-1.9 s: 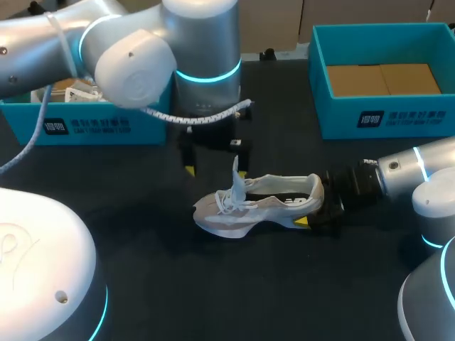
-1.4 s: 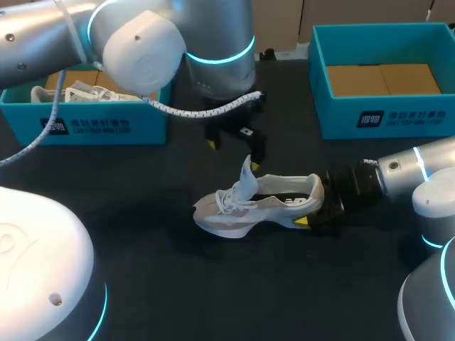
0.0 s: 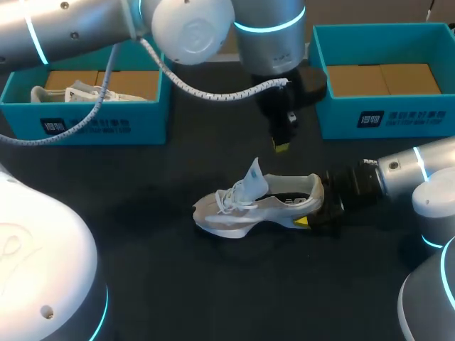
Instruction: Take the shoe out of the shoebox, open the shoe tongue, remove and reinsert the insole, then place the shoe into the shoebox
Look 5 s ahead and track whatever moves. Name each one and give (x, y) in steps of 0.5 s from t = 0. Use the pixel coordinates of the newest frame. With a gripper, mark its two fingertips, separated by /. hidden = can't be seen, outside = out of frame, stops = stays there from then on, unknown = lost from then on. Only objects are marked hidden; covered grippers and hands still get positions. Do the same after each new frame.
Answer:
robot's left gripper: (281, 149)/(281, 149) (281, 149)/(282, 150) (279, 169)/(279, 170) (279, 174)/(279, 174) (282, 185)/(283, 185) (290, 198)/(290, 199) (289, 206)/(289, 207) (283, 208)/(282, 215) (282, 203)/(280, 219) (279, 205)/(278, 211) (277, 208)/(277, 209)

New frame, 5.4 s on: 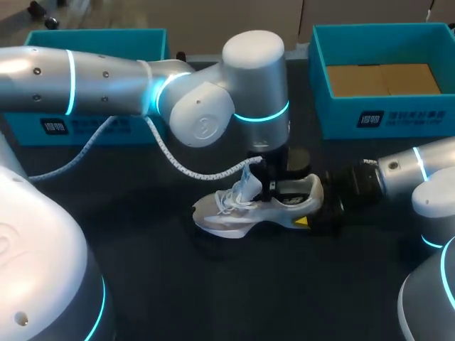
blue and black insole: (259, 204) (259, 199) (262, 194) (268, 191) (275, 189) (281, 188) (281, 189) (281, 189) (282, 189) (285, 185) (289, 170)
robot's left gripper: (273, 207)/(273, 208) (268, 198)/(268, 199) (267, 189)/(267, 190) (276, 181)/(276, 181) (291, 176)/(291, 177) (296, 169)/(296, 183) (295, 176)/(294, 192) (296, 182)/(297, 199) (295, 188)/(296, 192) (300, 182)/(300, 183) (300, 160)/(300, 162)

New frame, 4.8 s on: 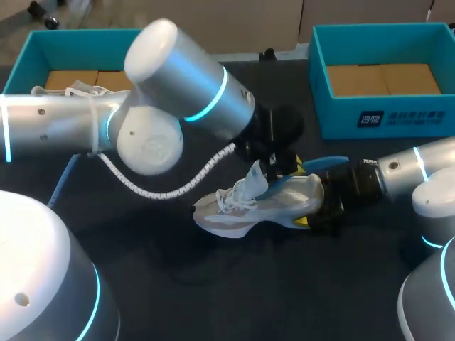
blue and black insole: (288, 180) (291, 156) (288, 131) (284, 115) (280, 106) (275, 100) (273, 104) (272, 112) (270, 126) (269, 140) (270, 144)
robot's left gripper: (301, 171)/(301, 173) (300, 143)/(301, 144) (296, 116)/(296, 117) (285, 92)/(285, 92) (275, 90)/(275, 90) (277, 76)/(276, 76) (272, 72)/(271, 72) (270, 90)/(270, 90) (268, 111)/(267, 110) (261, 121)/(260, 121) (263, 115)/(263, 115)

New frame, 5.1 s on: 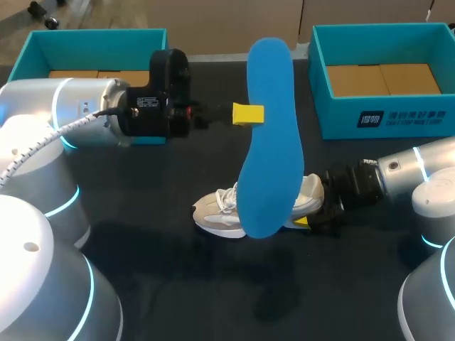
robot's right gripper: (293, 222)/(289, 194) (293, 223)/(289, 193) (300, 219)/(296, 189) (303, 211)/(302, 180) (306, 205)/(307, 173) (309, 197)/(310, 165) (303, 193)/(306, 161) (297, 191)/(297, 160) (293, 194)/(294, 163) stops

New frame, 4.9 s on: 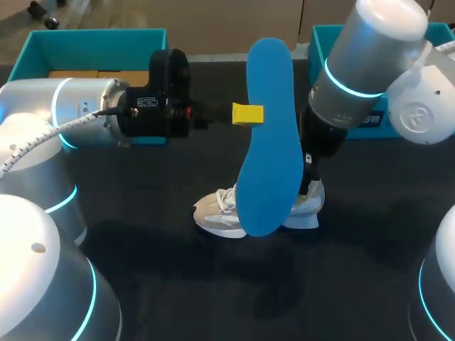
white and beige sneaker: (257, 205) (257, 205) (257, 205) (257, 205) (257, 205) (252, 205) (247, 199) (240, 194) (243, 197) (244, 192) (244, 188)
robot's right gripper: (293, 194)/(294, 163) (297, 196)/(296, 165) (287, 190)/(285, 160) (281, 197)/(279, 171) (280, 193)/(280, 189) (275, 191)/(275, 190) (272, 188)/(273, 187) (267, 191)/(268, 190) (270, 194)/(270, 193) (271, 194)/(272, 194) (267, 199)/(269, 198)

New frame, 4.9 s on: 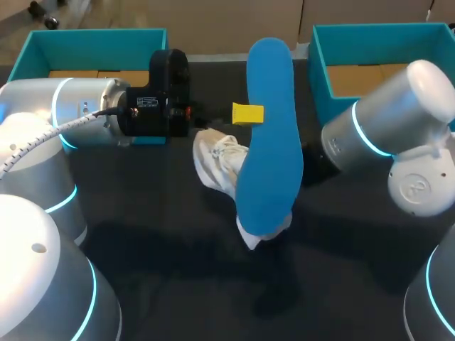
white and beige sneaker: (243, 188) (246, 189) (249, 191) (252, 195) (253, 202) (254, 209) stops
robot's right gripper: (267, 195)/(268, 195) (267, 204)/(269, 204) (268, 207)/(269, 206) (270, 217)/(271, 217) (270, 228)/(271, 229) (265, 227)/(276, 228) (250, 212)/(282, 218) (259, 199)/(290, 205) (256, 187)/(286, 195) (259, 166)/(282, 179) (273, 157)/(290, 175)

